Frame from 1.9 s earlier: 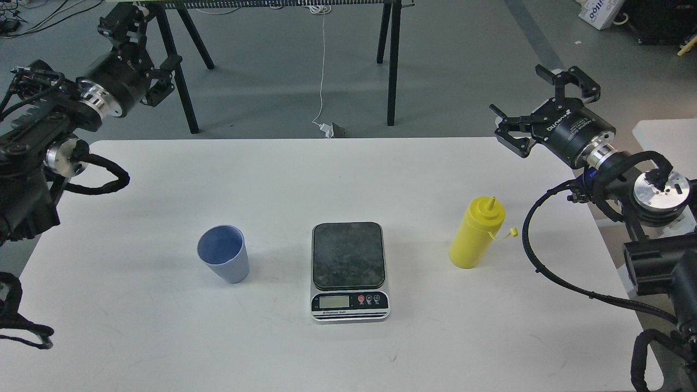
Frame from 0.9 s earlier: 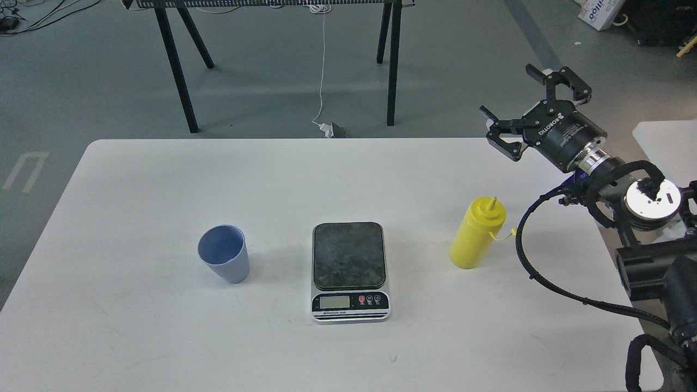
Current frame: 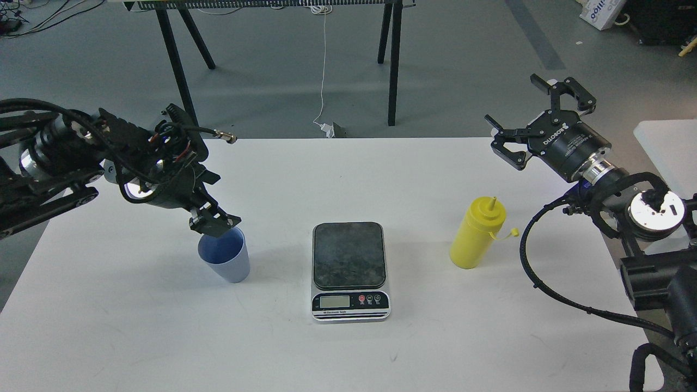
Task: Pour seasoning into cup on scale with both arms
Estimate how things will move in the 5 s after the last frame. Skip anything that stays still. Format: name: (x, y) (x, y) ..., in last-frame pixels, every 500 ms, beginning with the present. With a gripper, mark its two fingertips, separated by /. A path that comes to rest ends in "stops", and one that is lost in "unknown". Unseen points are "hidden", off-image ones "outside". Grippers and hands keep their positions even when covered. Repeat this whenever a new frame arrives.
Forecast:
blue plastic cup: (224, 254) (224, 254) (225, 254) (226, 251) (242, 236) (335, 192) (353, 214) (352, 241) stops
robot's left gripper: (237, 225)/(220, 186) (232, 235)/(212, 200) (228, 254)/(211, 224) (223, 243)/(223, 242) (223, 221)/(223, 221) (326, 145)/(326, 145) (357, 215)/(357, 215) (348, 229)/(347, 226) (348, 238)/(341, 222) (352, 220)/(332, 185) (313, 42)/(280, 45)
robot's right gripper: (535, 77)/(491, 113) (544, 76)/(500, 113) (549, 80)/(505, 116) (556, 84)/(511, 119) (556, 88)/(512, 123) (565, 76)/(519, 110) outside/(549, 23) outside/(549, 28) outside/(549, 35) (596, 8)/(541, 46) outside

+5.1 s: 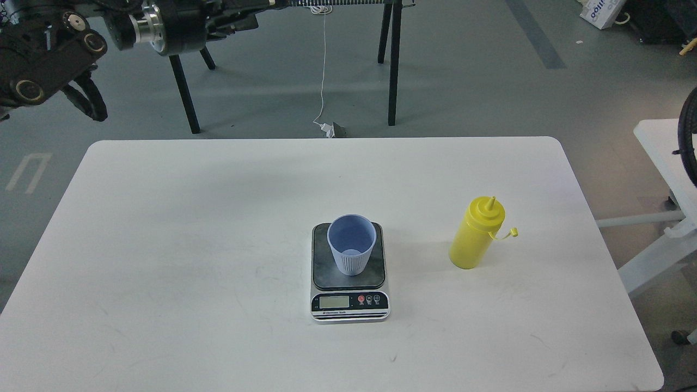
yellow squeeze bottle: (476, 233) (476, 233) (476, 233) (476, 233) (476, 233) (476, 233) (477, 226) (555, 93) (414, 48) (362, 94) (338, 124)
robot's left gripper: (288, 8)/(258, 25) (288, 21)/(264, 45) (287, 33)/(263, 57) (284, 36)/(261, 60) (283, 41)/(260, 65) (282, 48)/(259, 71) (272, 47)/(249, 70) (272, 46)/(249, 69) (269, 42)/(247, 66) (271, 54)/(248, 77) (272, 63)/(250, 86)
robot's right gripper: outside (648, 181)/(603, 186) (554, 243)/(517, 258) (516, 245)/(481, 261) (502, 247)/(469, 265) (493, 233)/(461, 251) (465, 242)/(464, 242) (557, 85)/(557, 85) (435, 26)/(435, 27) (358, 70)/(359, 70) (327, 100)/(328, 100)

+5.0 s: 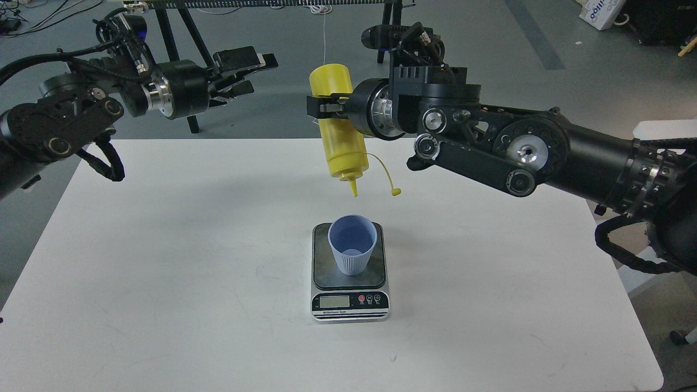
yellow squeeze bottle: (339, 124) (322, 133) (330, 151) (325, 137) hidden (592, 88) (530, 203) (507, 222) (492, 230) stops
robot's left gripper: (272, 63)/(250, 86) (266, 63)/(244, 86) (266, 65)/(244, 87) (266, 68)/(243, 90) (261, 65)/(239, 88) (258, 71)/(236, 94) (259, 77)/(237, 99) (260, 77)/(238, 99) (261, 78)/(239, 100) (262, 83)/(240, 105) (247, 87)/(231, 114)
robot's right gripper: (328, 100)/(329, 100) (309, 110)/(309, 110) (315, 130)/(315, 130) (315, 111)/(316, 111) outside (577, 81)/(577, 82) (515, 214)/(514, 214) (500, 230)/(476, 240) (501, 230)/(468, 245) (532, 249)/(498, 269) (592, 137)/(549, 171)

